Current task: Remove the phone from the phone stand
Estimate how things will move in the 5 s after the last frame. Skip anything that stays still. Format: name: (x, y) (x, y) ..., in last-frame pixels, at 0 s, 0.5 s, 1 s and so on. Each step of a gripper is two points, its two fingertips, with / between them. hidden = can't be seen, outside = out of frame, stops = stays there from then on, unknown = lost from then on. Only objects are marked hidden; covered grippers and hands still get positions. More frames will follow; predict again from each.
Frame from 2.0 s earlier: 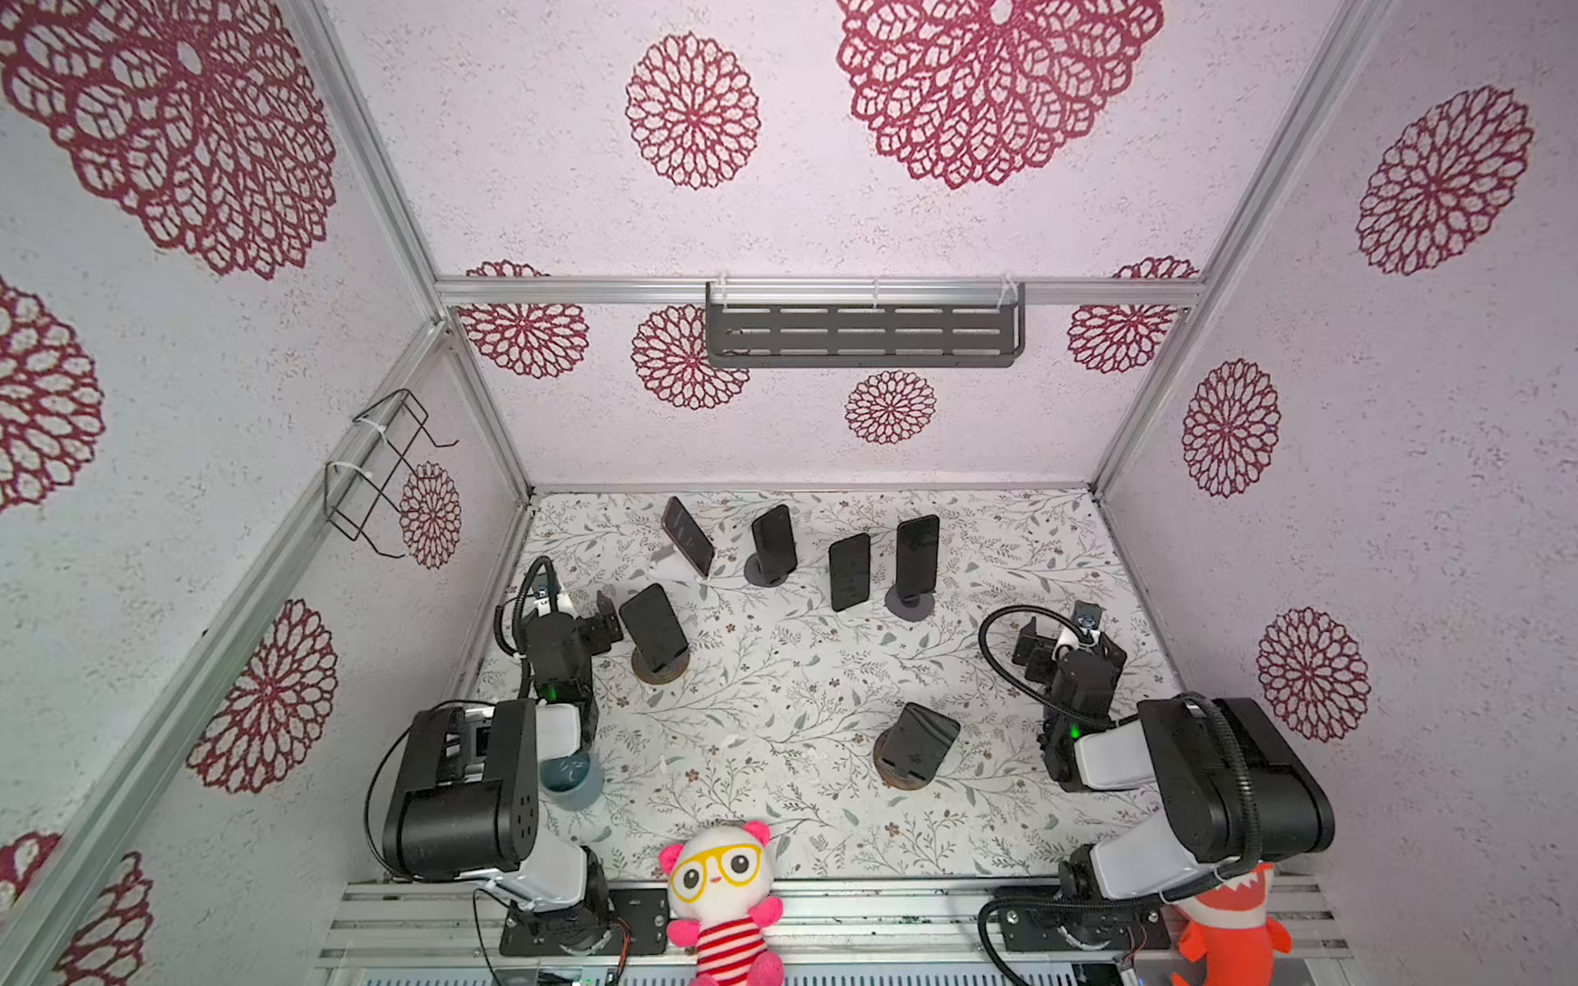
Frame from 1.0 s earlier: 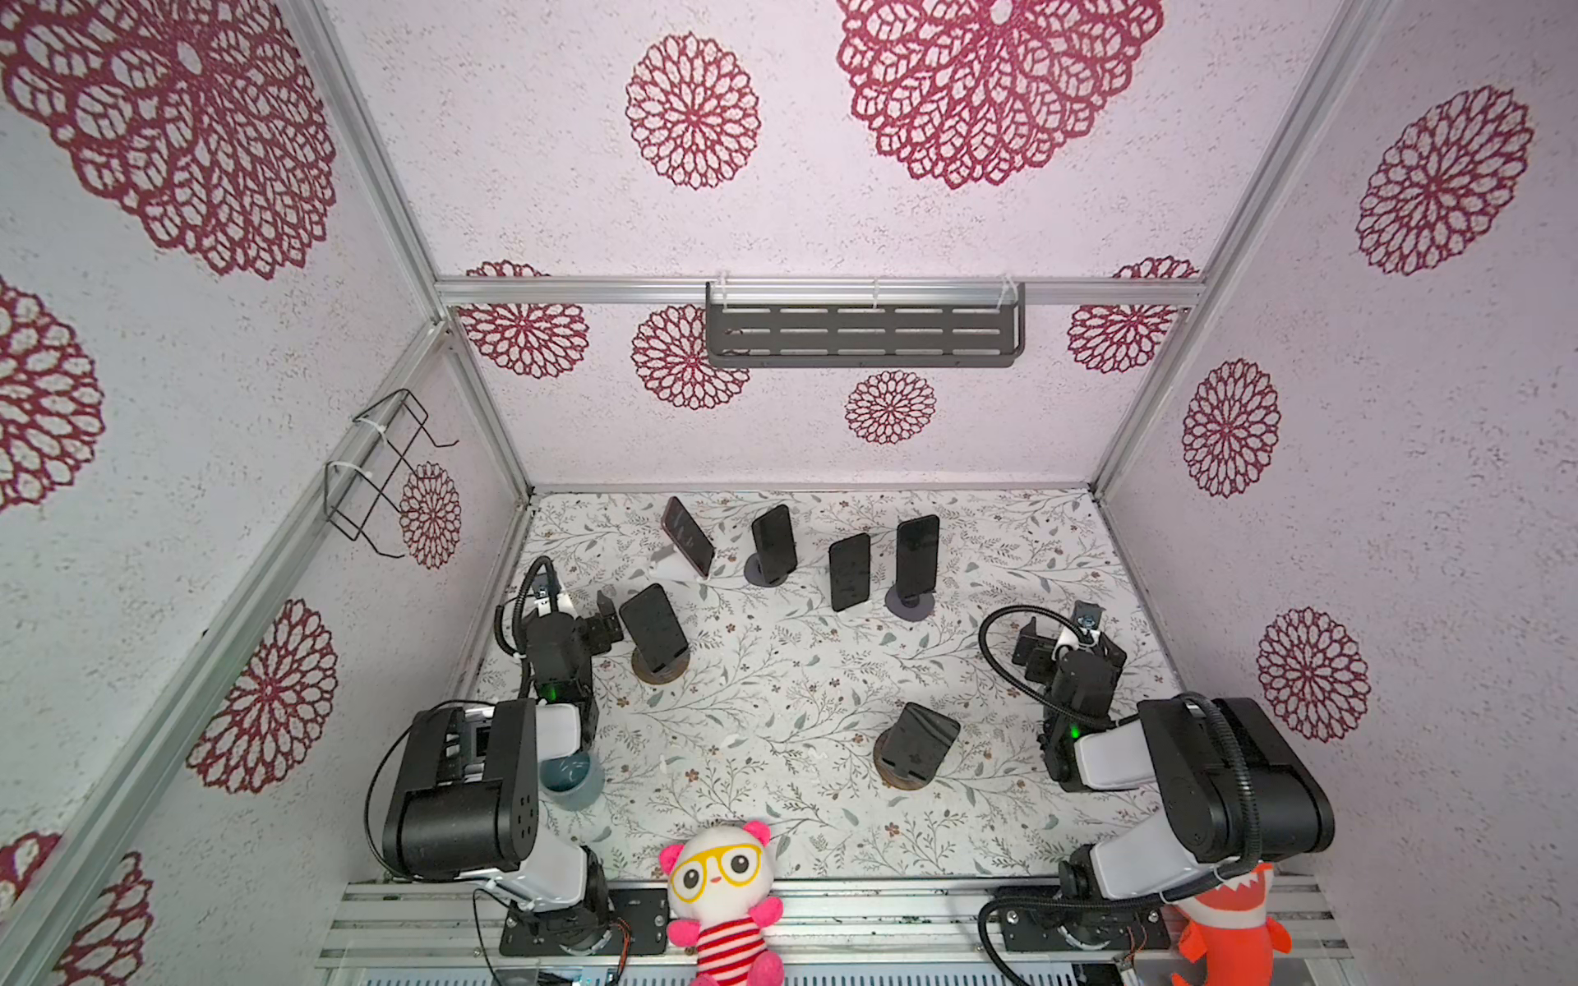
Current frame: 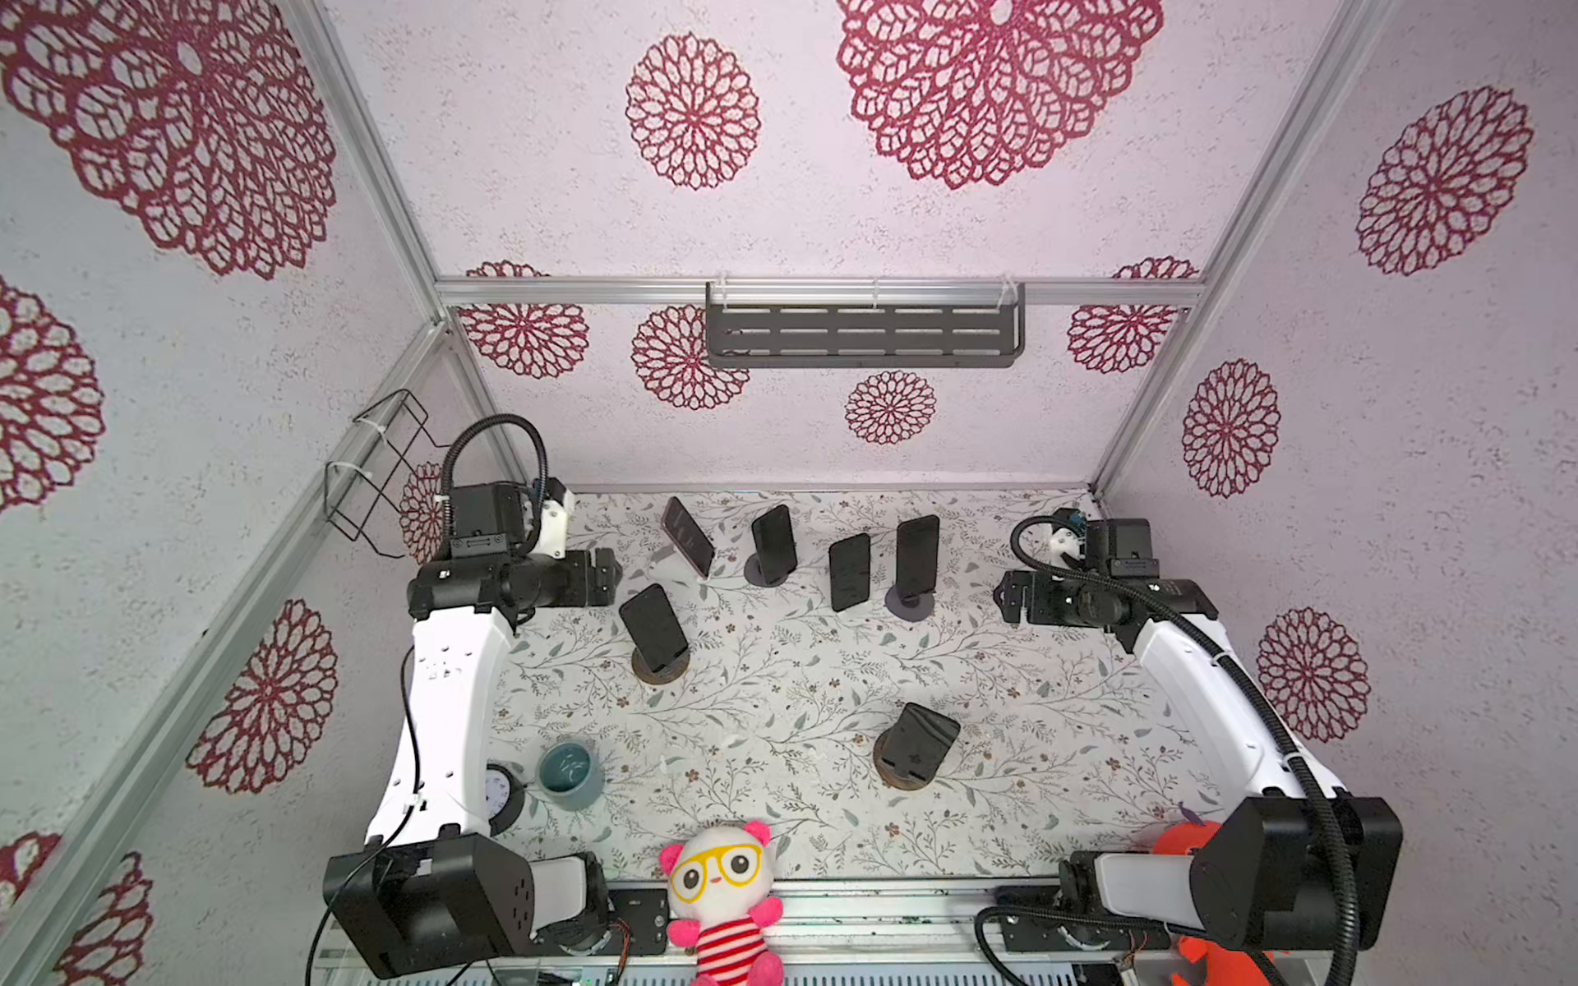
black phone: (653, 626) (653, 626) (654, 625) (655, 622) (668, 599) (706, 592) (739, 613) (750, 621) (752, 623) (756, 621) (781, 612)
robot's left gripper: (557, 573)/(621, 571) (606, 604)/(650, 607) (633, 608)/(651, 610) (645, 609)/(651, 610) (646, 577)/(651, 578) (688, 582)/(693, 581) (716, 601)/(721, 600) (725, 605)/(729, 604) (730, 607)/(734, 606) (732, 604)/(736, 602) (727, 602)/(748, 596)
robot's right gripper: (998, 594)/(1059, 598) (987, 605)/(1045, 607) (987, 613)/(1045, 611) (988, 612)/(1047, 611) (976, 600)/(1035, 594) (884, 591)/(934, 559) (768, 658)/(802, 602) (745, 652)/(774, 596) (741, 648)/(767, 598) (743, 642)/(765, 603) (752, 630)/(779, 597)

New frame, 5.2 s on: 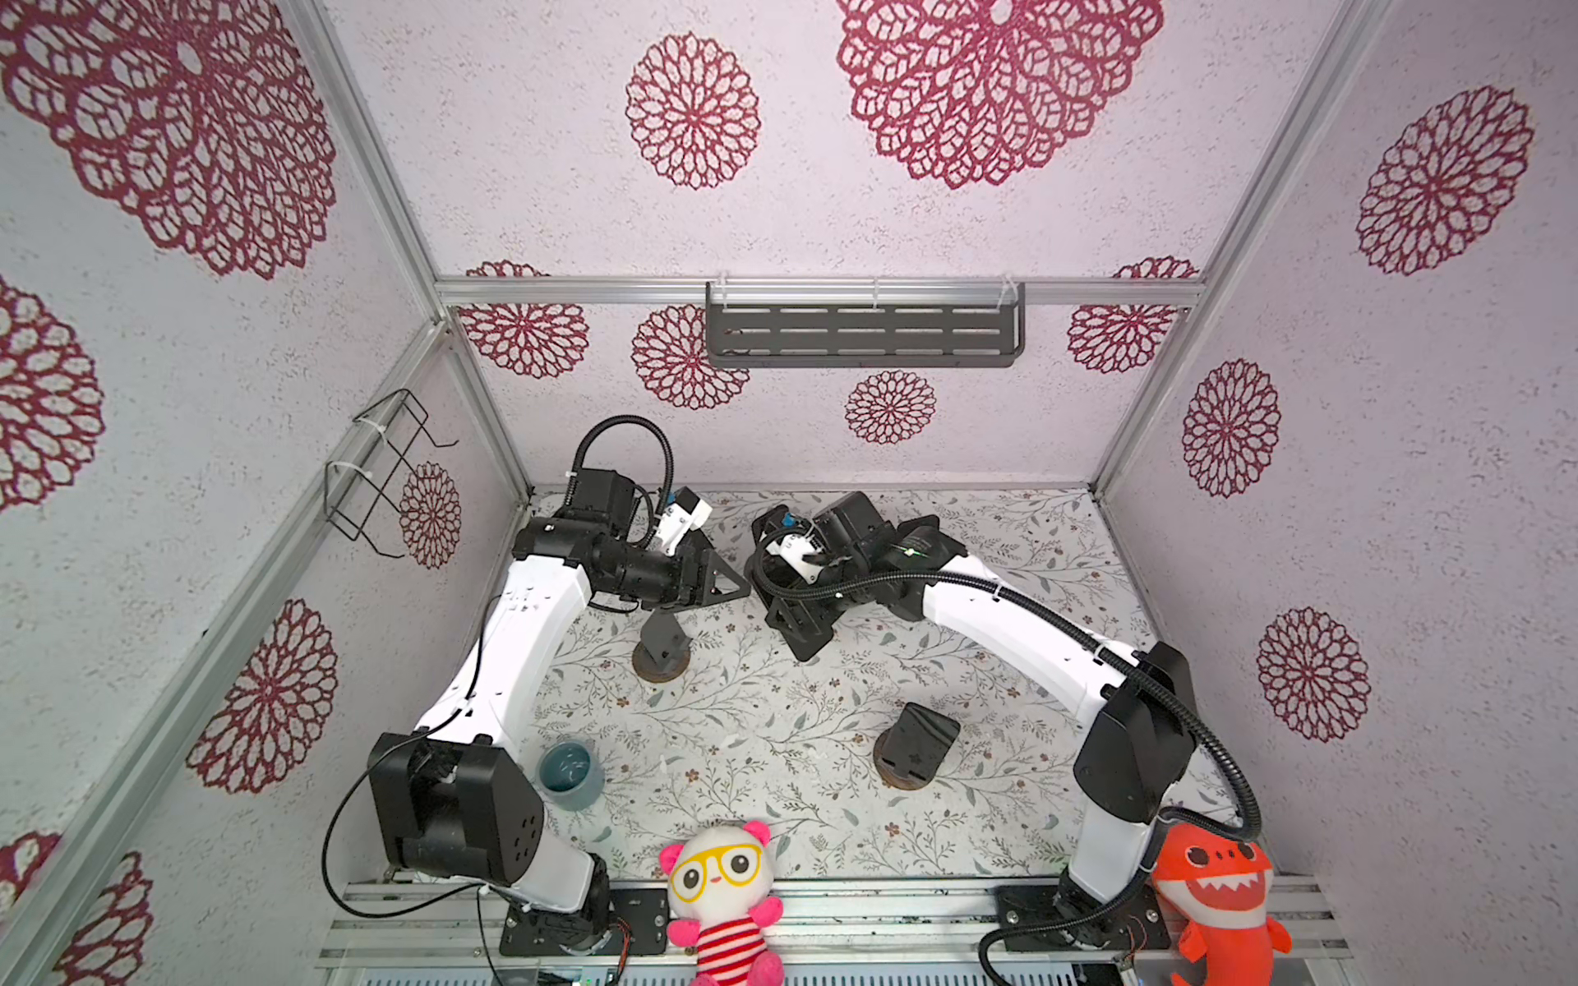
black phone: (792, 609) (907, 592) (993, 638) (971, 666) (963, 674) stops
robot's left gripper: (722, 597)/(749, 590) (696, 589)/(732, 591) (667, 585)/(710, 590) (666, 585)/(710, 590) (662, 584)/(707, 590) (658, 584)/(709, 590) (658, 584)/(710, 591) (658, 584)/(710, 591) (658, 589)/(709, 598) stops
robot's right gripper: (771, 618)/(802, 590) (880, 587)/(923, 571) (967, 641)/(1014, 636) (947, 666)/(990, 664) (940, 676)/(981, 673) (937, 676)/(979, 673) (933, 674)/(979, 671) (947, 646)/(997, 643) (920, 631)/(961, 616) (916, 706)/(951, 689) (915, 703)/(948, 687)

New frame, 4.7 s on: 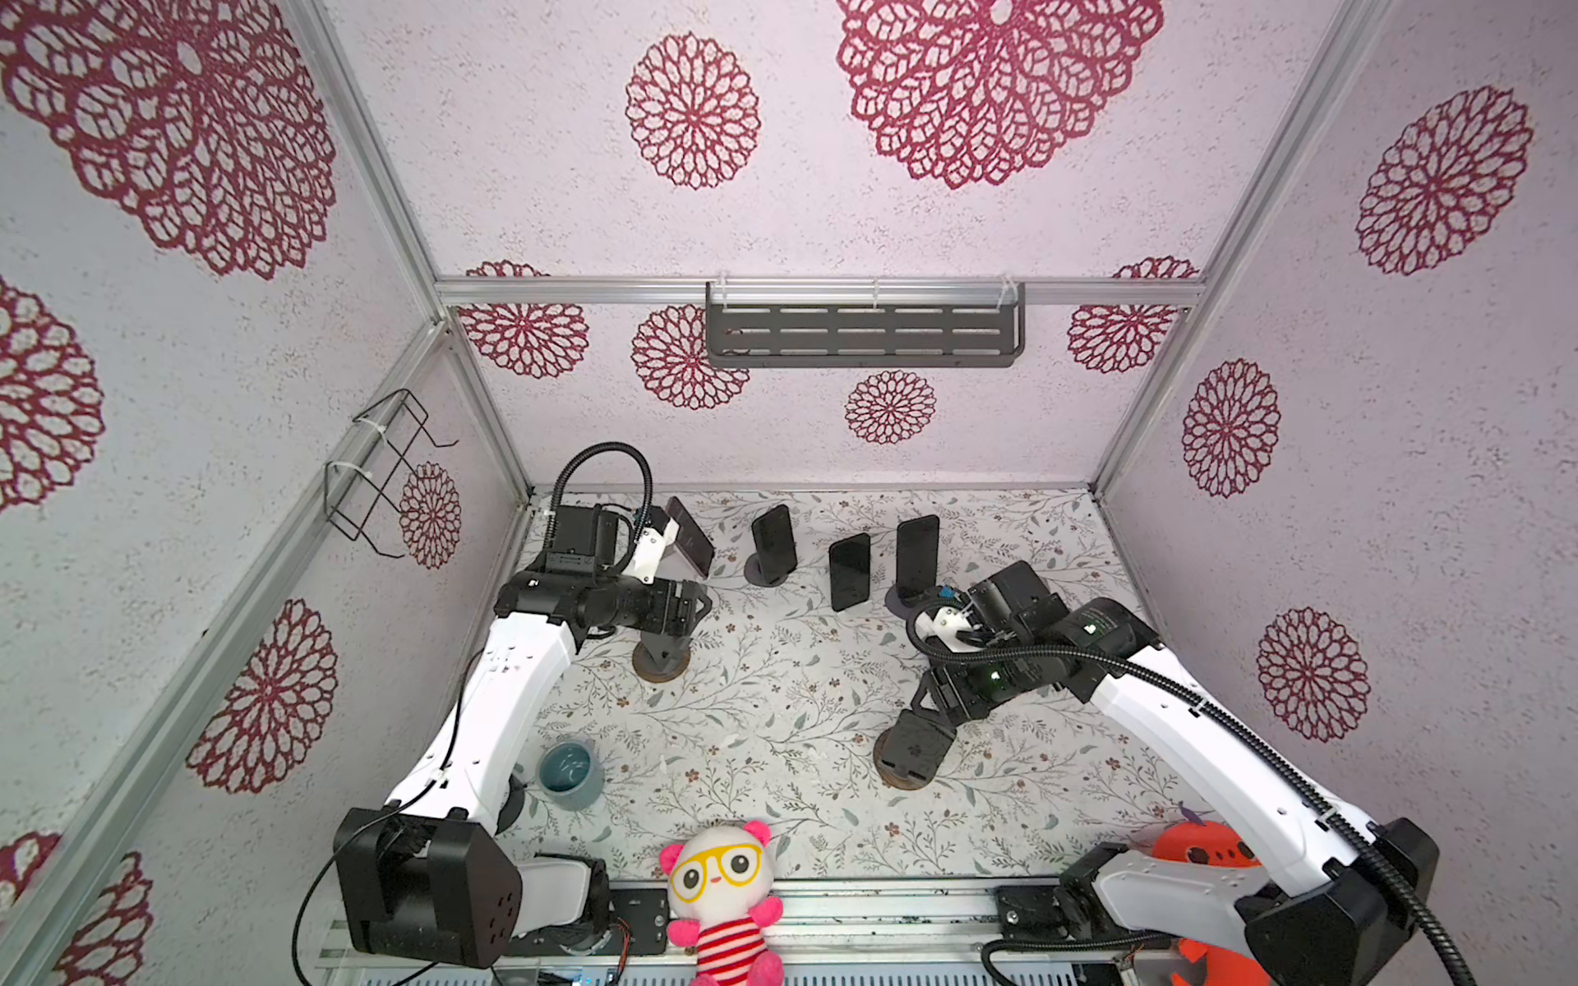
black phone: (920, 742) (920, 742) (920, 742) (920, 742) (912, 736) (910, 735) (910, 735) (908, 729) (887, 687) (853, 649) (838, 656)
robot's left gripper: (659, 596)/(709, 606) (659, 596)/(709, 606) (659, 596)/(710, 606) (660, 596)/(710, 606) (662, 597)/(712, 607) (688, 587)/(733, 603) (688, 587)/(732, 603) (689, 588)/(734, 603) (732, 590)/(767, 609) (797, 630)/(807, 657) (810, 632)/(817, 656)
robot's right gripper: (915, 709)/(948, 693) (918, 701)/(951, 684) (913, 700)/(952, 677) (921, 732)/(944, 718) (923, 711)/(930, 706) (906, 692)/(937, 671) (913, 728)/(937, 714) (916, 719)/(922, 714) (899, 678)/(903, 673) (865, 629)/(867, 625) (852, 632)/(853, 628)

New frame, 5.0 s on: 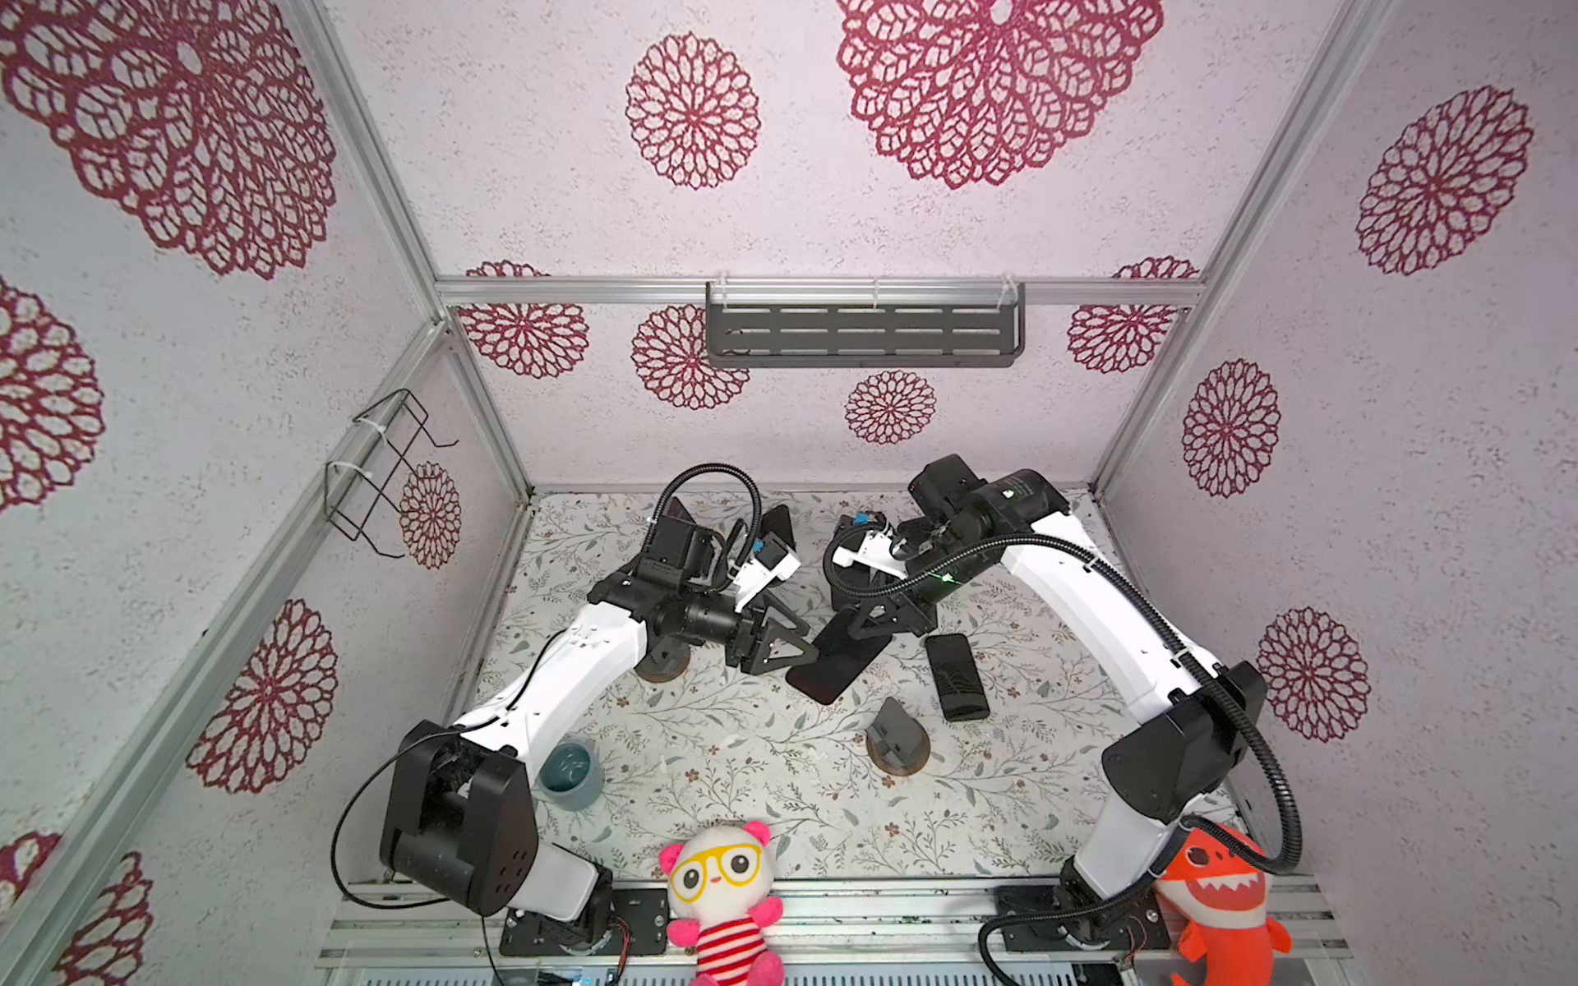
black phone: (838, 656) (833, 656) (827, 656) (811, 641) (795, 625) (779, 613) (743, 603) (703, 593) (664, 583) (684, 592) (713, 605)
grey phone stand with round wooden base: (897, 739) (897, 739) (897, 739) (897, 739) (898, 741) (900, 748) (869, 724) (833, 694) (796, 665) (779, 656) (764, 650)
robot's left gripper: (809, 632)/(816, 656) (816, 646)/(818, 654) (817, 652)/(818, 655) (810, 640)/(813, 642) (784, 621)/(788, 622) (770, 614)/(774, 614) (755, 610)/(759, 610) (733, 604)/(737, 603) (653, 581)/(657, 580) (643, 614)/(647, 612) (660, 611)/(665, 610)
robot's right gripper: (853, 633)/(853, 628) (844, 629)/(844, 625) (842, 633)/(844, 606) (908, 633)/(934, 619) (900, 697)/(927, 686) (890, 719)/(917, 708) (889, 713)/(929, 699) (896, 721)/(899, 720) (804, 651)/(806, 650) (749, 626)/(751, 626) (747, 615)/(782, 600)

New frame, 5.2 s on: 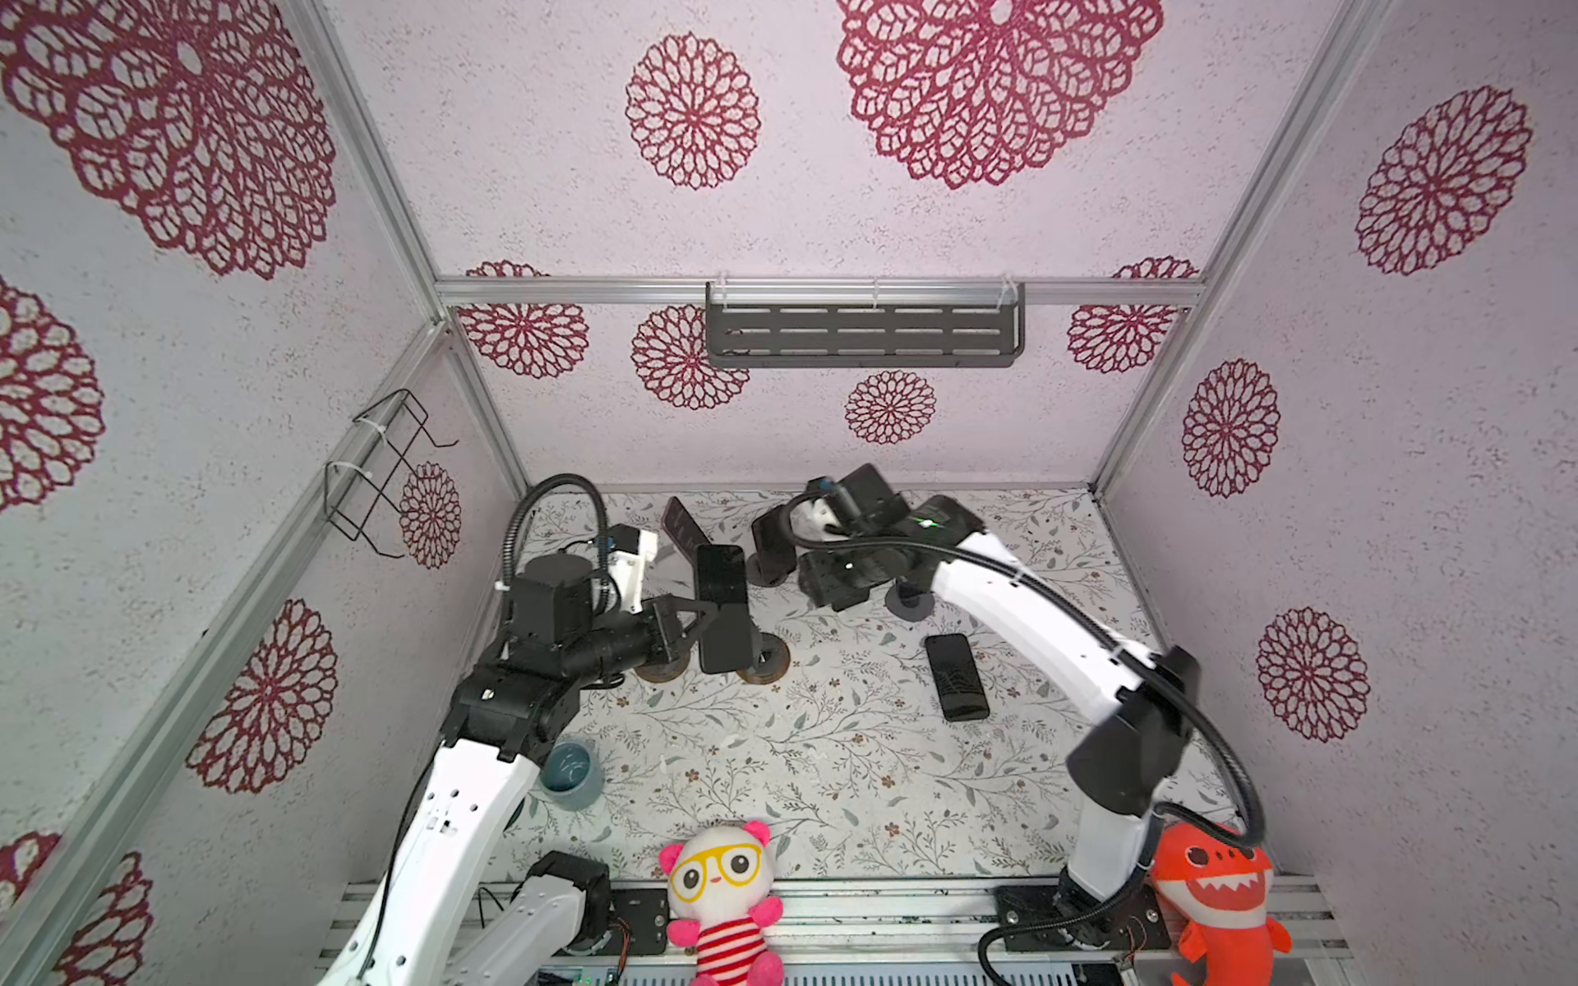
black phone: (722, 609) (833, 623) (879, 646) (903, 667) (911, 671) (918, 675) stops
robot's left gripper: (711, 611)/(715, 610) (846, 627)/(851, 625) (878, 644)/(883, 642) (896, 672)/(901, 670) (901, 674)/(906, 672) (909, 676)/(914, 674) (914, 678)/(922, 674) (907, 687)/(932, 673) (909, 684)/(948, 664) (903, 687)/(954, 669) (888, 672)/(942, 659)
robot's right gripper: (802, 584)/(839, 571) (968, 609)/(1006, 608) (1015, 634)/(1042, 640) (1009, 638)/(1034, 644) (1007, 654)/(1011, 655) (999, 668)/(1002, 668) (1002, 681)/(1004, 682) (1002, 682)/(1004, 683) (1004, 692)/(1008, 694) (1014, 661)/(1030, 667) (1008, 623)/(1048, 631)

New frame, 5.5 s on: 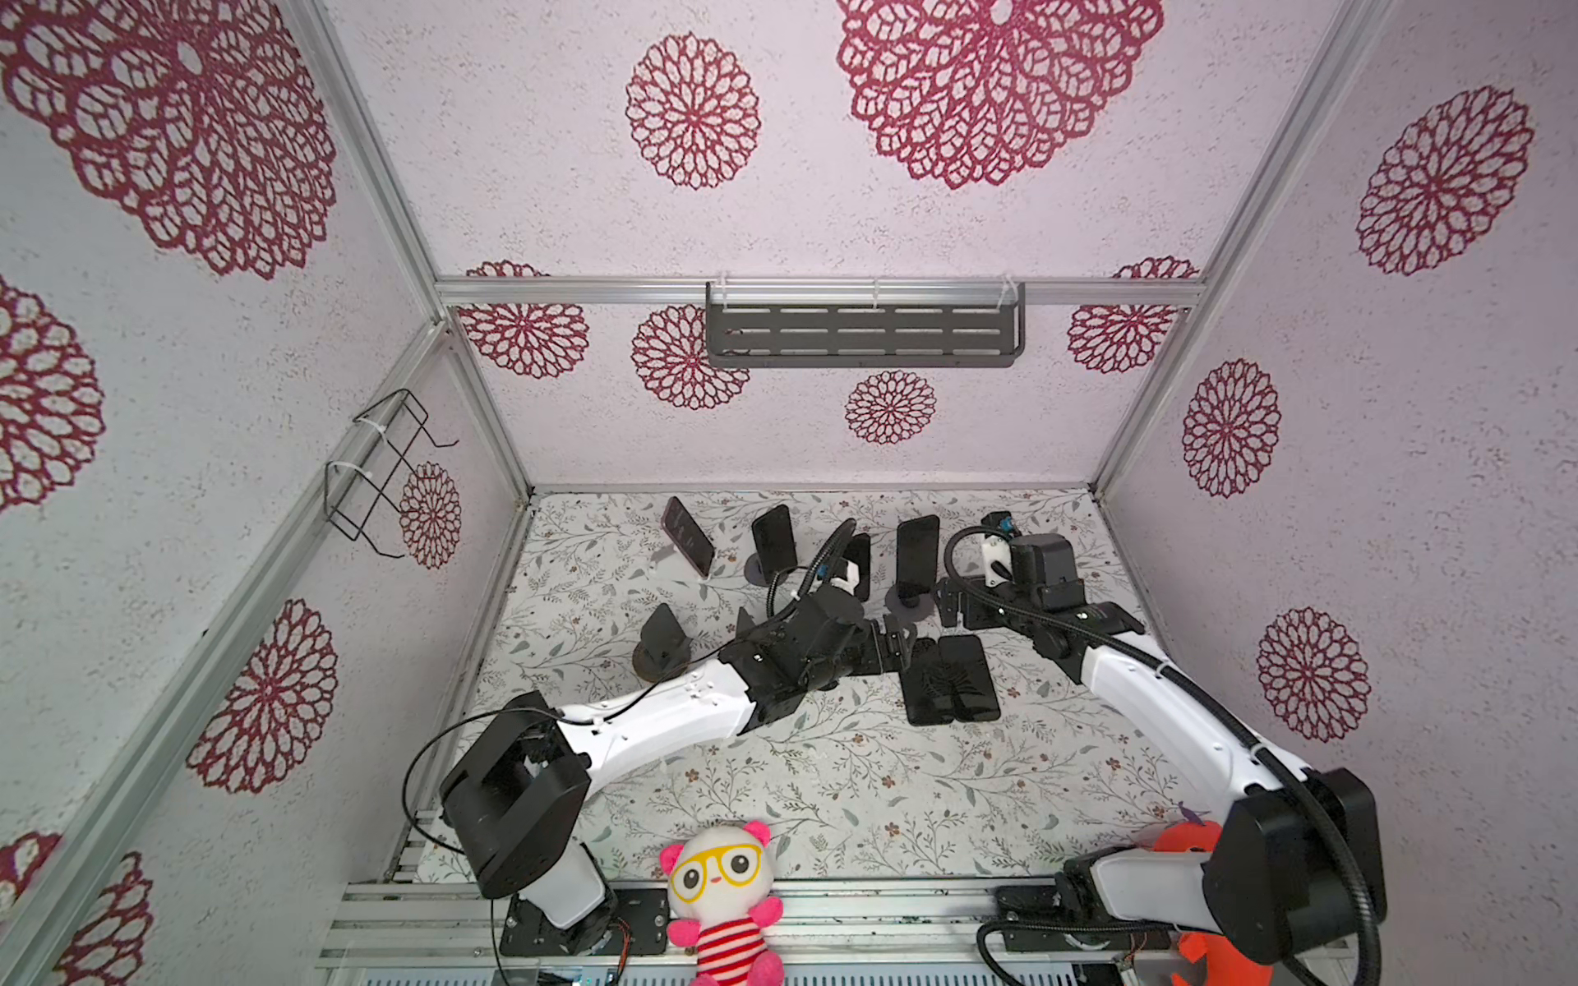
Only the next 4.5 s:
black phone: (917, 555) (917, 555) (917, 555) (917, 555) (925, 557) (931, 573) (920, 602) (914, 609) (898, 624) (878, 656)
robot's left gripper: (858, 636)/(914, 629) (812, 620)/(870, 614) (799, 629)/(858, 623) (791, 635)/(850, 629) (794, 628)/(854, 624) (843, 614)/(888, 621) (878, 608)/(911, 616) (900, 619)/(907, 621) (887, 625)/(893, 626) (870, 671)/(876, 670)
robot's right gripper: (936, 590)/(995, 585) (903, 559)/(958, 550) (895, 543)/(944, 535) (900, 535)/(941, 529) (906, 538)/(948, 533) (920, 539)/(964, 536) (901, 586)/(937, 581) (897, 585)/(931, 581) (959, 577)/(1007, 582) (997, 643)/(1039, 649)

